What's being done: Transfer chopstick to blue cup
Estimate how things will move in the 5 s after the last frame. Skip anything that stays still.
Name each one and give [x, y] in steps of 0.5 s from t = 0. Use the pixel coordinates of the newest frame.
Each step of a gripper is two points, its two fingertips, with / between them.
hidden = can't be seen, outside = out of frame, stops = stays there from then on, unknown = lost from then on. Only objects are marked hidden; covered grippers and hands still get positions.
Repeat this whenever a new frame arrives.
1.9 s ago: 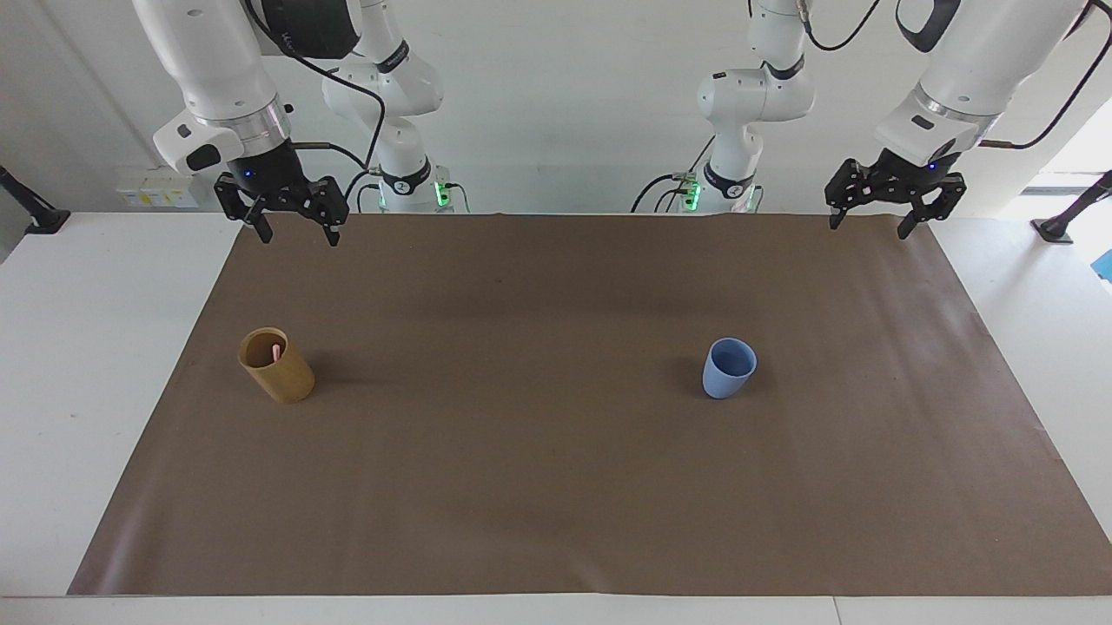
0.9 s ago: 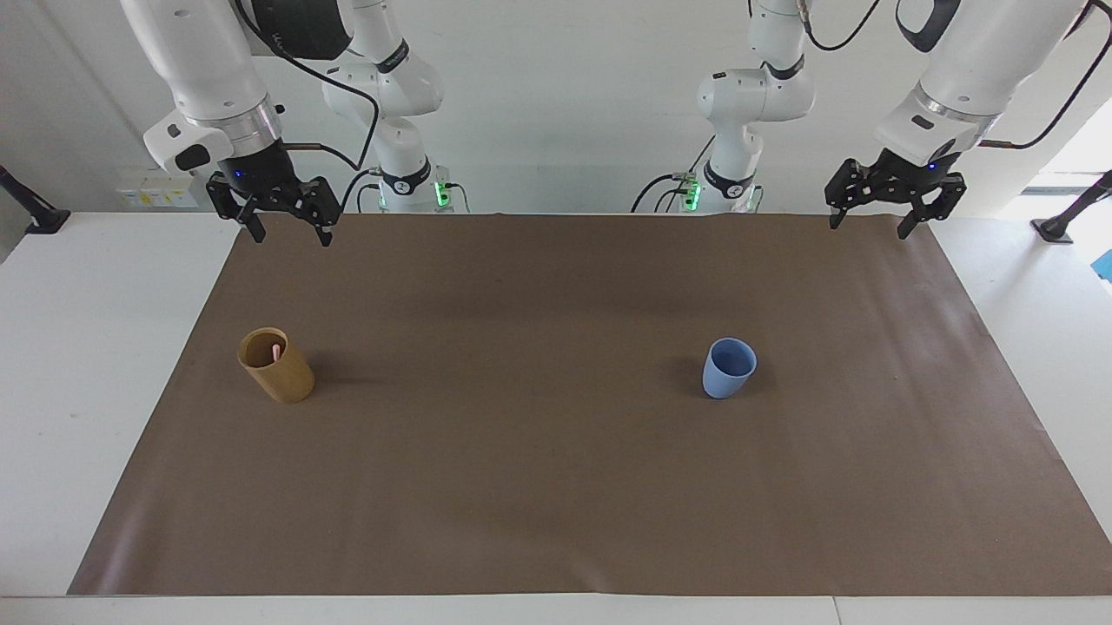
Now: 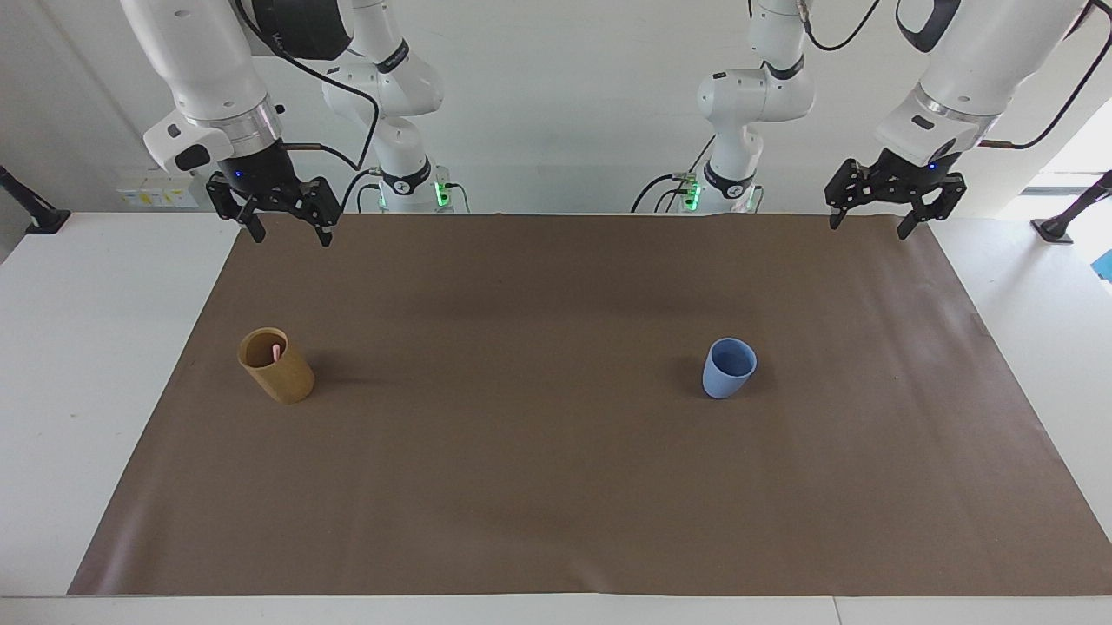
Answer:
robot's right gripper: [263, 238]/[325, 242] [258, 243]/[321, 249] [241, 270]/[306, 278] [228, 288]/[293, 297] [234, 302]/[299, 311] [242, 338]/[301, 344] [255, 355]/[293, 358] [262, 358]/[292, 360] [277, 359]/[277, 359] [268, 359]/[285, 360] [273, 352]/[290, 353]

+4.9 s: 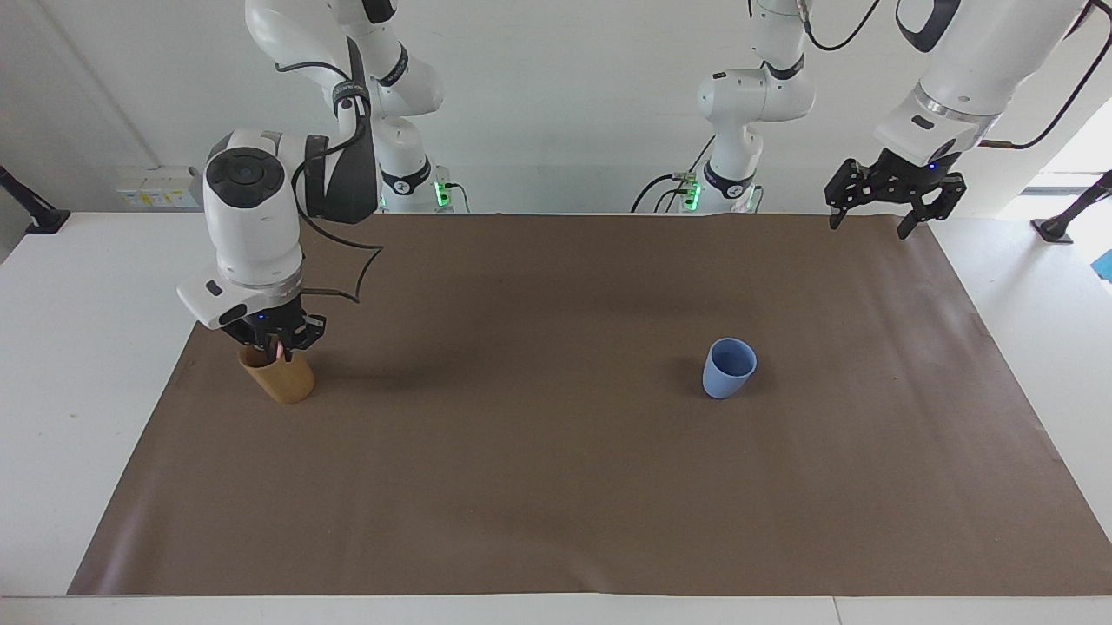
pink chopstick: [281, 366] [281, 365] [287, 362] [295, 358] [293, 355] [281, 340] [276, 325] [263, 303] [272, 306] [302, 307] [356, 303]
blue cup: [728, 368] [728, 368] [728, 368] [728, 368] [728, 368] [728, 368] [708, 361] [618, 349] [575, 344] [562, 358] [563, 364]
tan wooden cup: [276, 365] [276, 365] [285, 358] [299, 347] stops
robot's left gripper: [837, 225]/[900, 233] [825, 234]/[888, 243] [776, 285]/[835, 292] [745, 328]/[799, 333] [728, 359]/[778, 364] [731, 364]/[746, 365] [723, 366]/[725, 366] [631, 349]/[633, 350] [590, 347]/[593, 348] [575, 358]/[578, 359] [558, 357]/[599, 363]
robot's right gripper: [271, 354]/[289, 356] [273, 348]/[290, 349] [273, 347]/[289, 347] [277, 345]/[283, 345] [267, 336]/[273, 336] [244, 308]/[251, 309] [227, 279]/[233, 280] [224, 272]/[230, 272] [230, 275]/[237, 276] [263, 278]/[270, 278] [325, 274]/[331, 274]

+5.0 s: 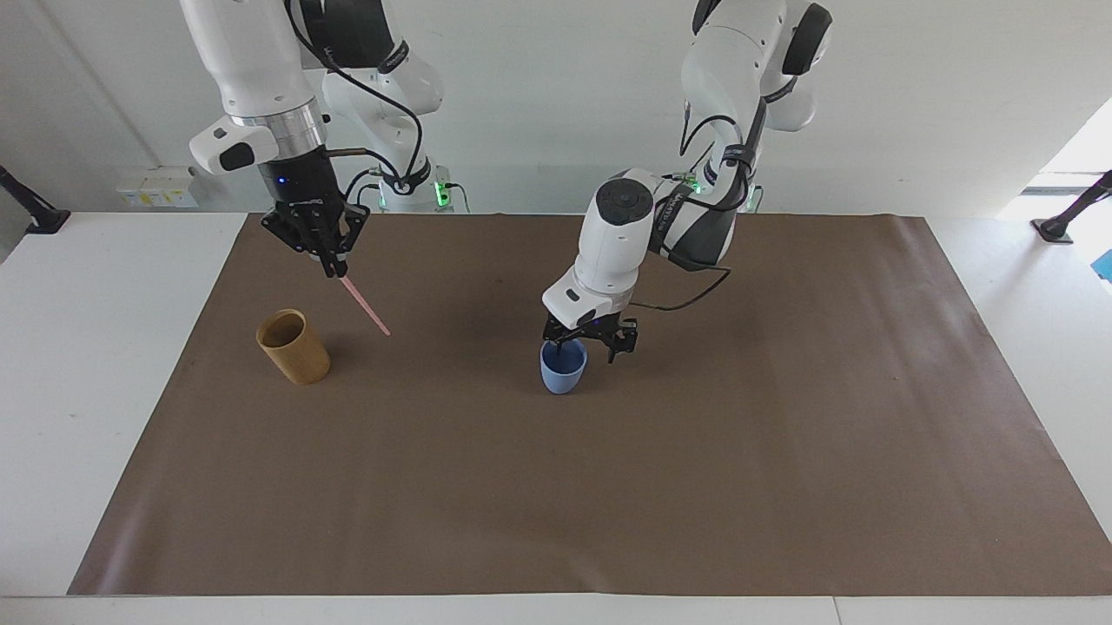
pink chopstick: [361, 302] [441, 291] [506, 292] [535, 309] [540, 314] [537, 309] [539, 321] [541, 334] [545, 349] [545, 360] [547, 365]
robot's left gripper: [559, 356]/[603, 362] [617, 342]/[671, 347] [744, 320]/[802, 326] [817, 273]/[880, 279] [826, 223]/[892, 228] [818, 222]/[882, 229] [828, 220]/[892, 227] stops
robot's right gripper: [332, 274]/[339, 274] [417, 262]/[423, 262] [478, 265]/[484, 266] [514, 287]/[520, 287] [516, 287]/[523, 288] [507, 279]/[513, 280] [516, 296]/[522, 297] [521, 318]/[527, 318] [528, 323]/[537, 323] [506, 315]/[543, 312] [397, 266]/[453, 270]

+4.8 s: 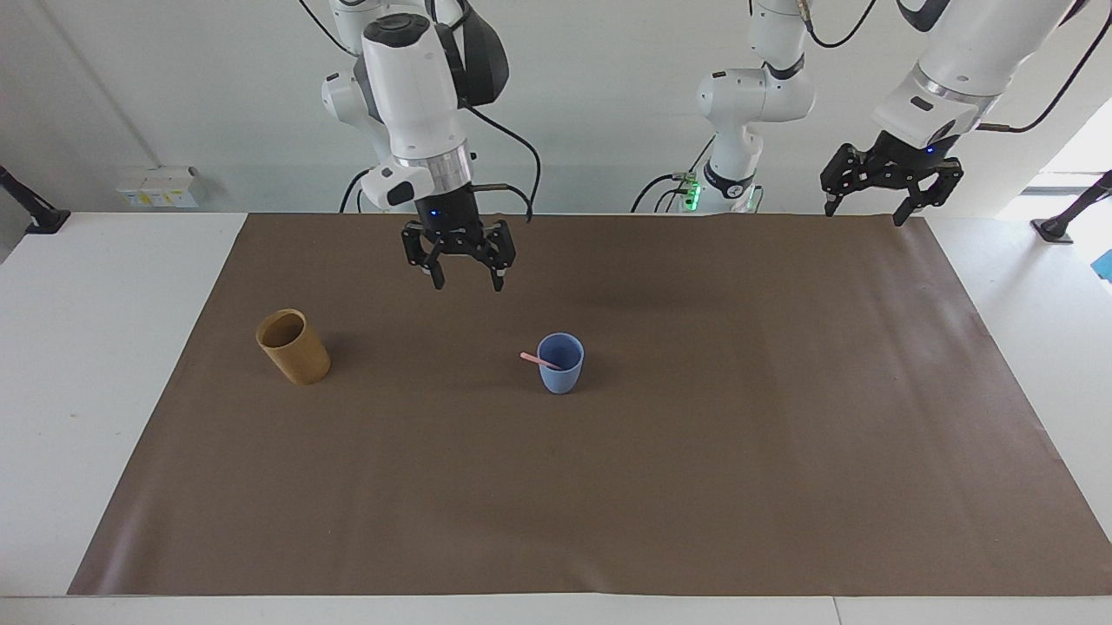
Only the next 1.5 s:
robot's right gripper: [443, 287]/[496, 289] [316, 240]/[374, 245] [250, 217]/[312, 226] [259, 217]/[321, 225]

